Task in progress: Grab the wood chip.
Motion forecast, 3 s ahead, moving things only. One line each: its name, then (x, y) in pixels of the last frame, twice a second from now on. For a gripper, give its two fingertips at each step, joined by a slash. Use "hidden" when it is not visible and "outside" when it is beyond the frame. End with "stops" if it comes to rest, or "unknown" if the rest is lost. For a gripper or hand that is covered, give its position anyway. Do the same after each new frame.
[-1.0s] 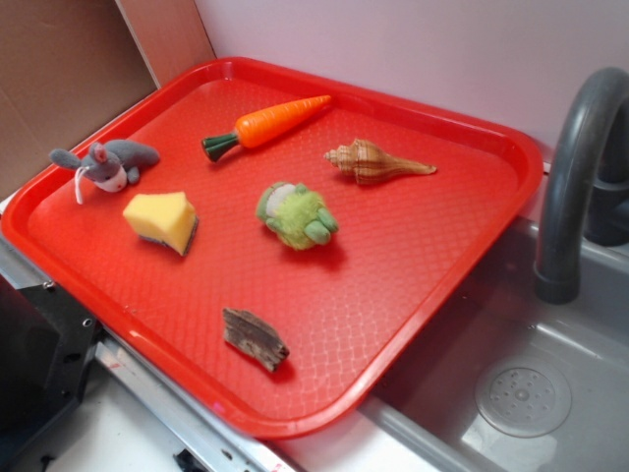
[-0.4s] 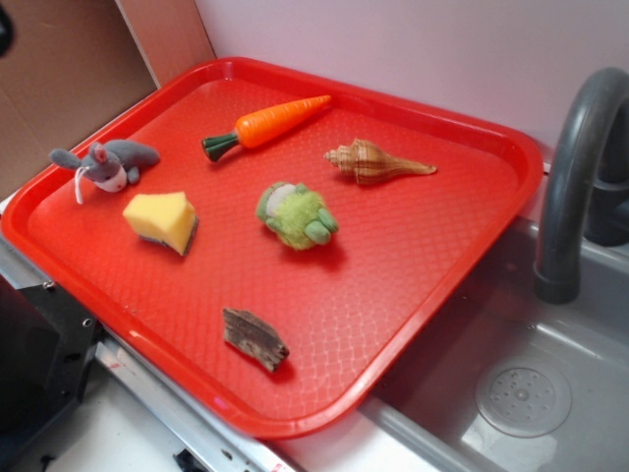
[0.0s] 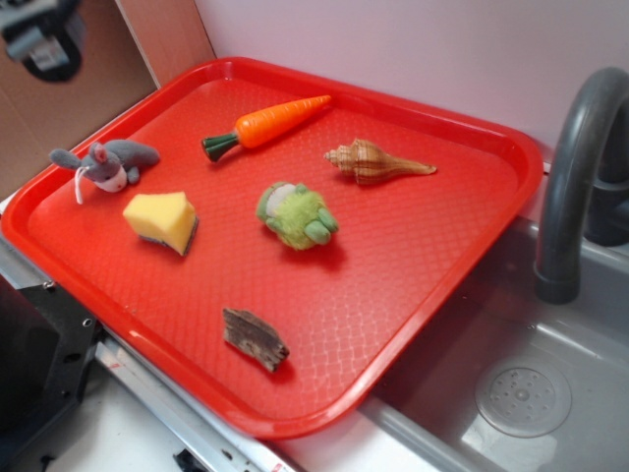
brown wood chip: (255, 338) (255, 338) (255, 338) (255, 338) (259, 334) (251, 307) (208, 250)
robot's right gripper: outside/(89, 53) (170, 81)/(107, 166) (251, 200)/(187, 275) (296, 279)/(233, 349) (313, 310)/(253, 379) (298, 325)/(263, 368) (226, 177)/(216, 223)

